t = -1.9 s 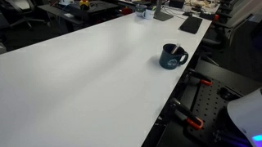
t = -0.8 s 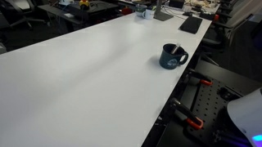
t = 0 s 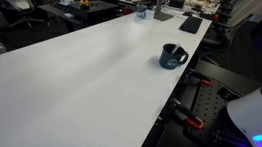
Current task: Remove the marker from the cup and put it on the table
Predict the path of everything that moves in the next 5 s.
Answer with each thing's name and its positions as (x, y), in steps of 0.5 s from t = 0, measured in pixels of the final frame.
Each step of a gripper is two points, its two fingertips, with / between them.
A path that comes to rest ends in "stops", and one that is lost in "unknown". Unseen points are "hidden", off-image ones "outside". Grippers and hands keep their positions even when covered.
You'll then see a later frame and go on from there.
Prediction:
gripper: outside (202, 7)/(200, 10) (201, 9)/(201, 13) (200, 16)/(206, 23) (192, 19)/(197, 26) (186, 19)/(188, 26) (172, 29)/(167, 36) (171, 39)/(165, 47) (171, 40)/(165, 48) (170, 42)/(162, 47) (174, 39)/(165, 43)

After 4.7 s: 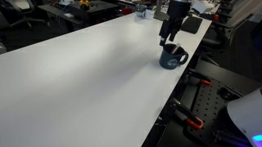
red-capped marker: (172, 53) (172, 53) (172, 53) (172, 52) (172, 52) (171, 51) (168, 44) (164, 38) (160, 31) (153, 22) (149, 29)
dark green mug: (172, 56) (172, 56) (172, 56) (172, 56) (173, 56) (172, 56) (169, 56) (165, 56) (163, 56) stops
gripper: (170, 41)/(162, 45) (175, 39)/(167, 42) (178, 40)/(170, 43) (180, 42)/(172, 45) (178, 46)/(174, 48) (176, 45)/(174, 46) (175, 45)/(174, 46) (170, 39)/(169, 41) (165, 19)/(164, 20) (159, 11)/(158, 12) (153, 25)/(151, 26)

